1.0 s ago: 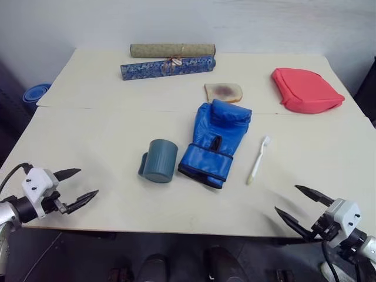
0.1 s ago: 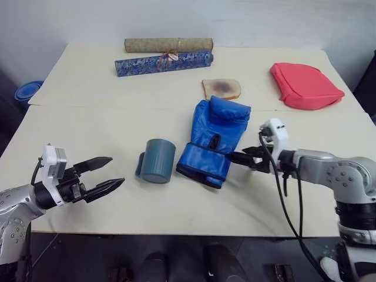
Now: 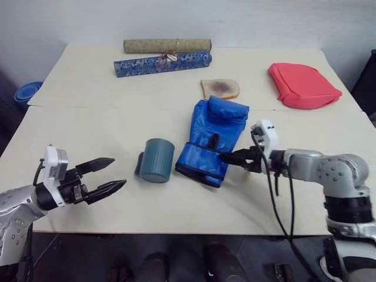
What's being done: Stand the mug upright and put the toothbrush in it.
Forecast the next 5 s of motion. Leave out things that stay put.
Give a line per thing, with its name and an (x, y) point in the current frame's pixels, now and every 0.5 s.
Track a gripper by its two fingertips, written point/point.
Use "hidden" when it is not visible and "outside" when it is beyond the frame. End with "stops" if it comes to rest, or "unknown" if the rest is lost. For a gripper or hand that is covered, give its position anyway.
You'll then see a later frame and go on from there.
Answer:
blue boxing glove: (214, 142) (212, 135) (315, 112) (347, 137) (341, 143) stops
teal mug: (158, 161) (158, 161) (158, 161) (158, 161) (158, 161) (158, 161) (167, 160) (177, 160) (195, 150) (206, 144) (198, 149)
left gripper: (115, 159)/(127, 180) (122, 153)/(133, 176) (126, 150)/(138, 173) (111, 149)/(125, 167) (68, 176)/(71, 180) (107, 161)/(109, 163) (147, 160)/(149, 162) (167, 154)/(168, 157) (185, 135)/(187, 139) (190, 128)/(192, 134) (158, 148)/(161, 165)
right gripper: (229, 154)/(218, 156) (213, 147)/(208, 145) (311, 123)/(307, 122) (354, 152)/(350, 150) (282, 146)/(273, 174) (264, 155)/(256, 190) (262, 157)/(252, 191) (264, 158)/(253, 191) (264, 154)/(251, 186) (268, 152)/(253, 184) (294, 165)/(277, 193)

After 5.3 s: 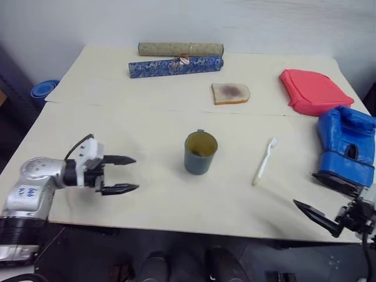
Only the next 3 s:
white toothbrush: (259, 160) (259, 160) (259, 160) (255, 159) (218, 109) (196, 110) (191, 135)
left gripper: (136, 161)/(140, 186) (132, 155)/(138, 180) (139, 153)/(147, 180) (139, 150)/(148, 176) (141, 148)/(150, 173) stops
right gripper: (311, 175)/(293, 200) (292, 159)/(271, 169) (256, 150)/(251, 154) (249, 148)/(247, 149) (216, 97)/(213, 101) (199, 97)/(192, 104) (197, 115)/(190, 132)

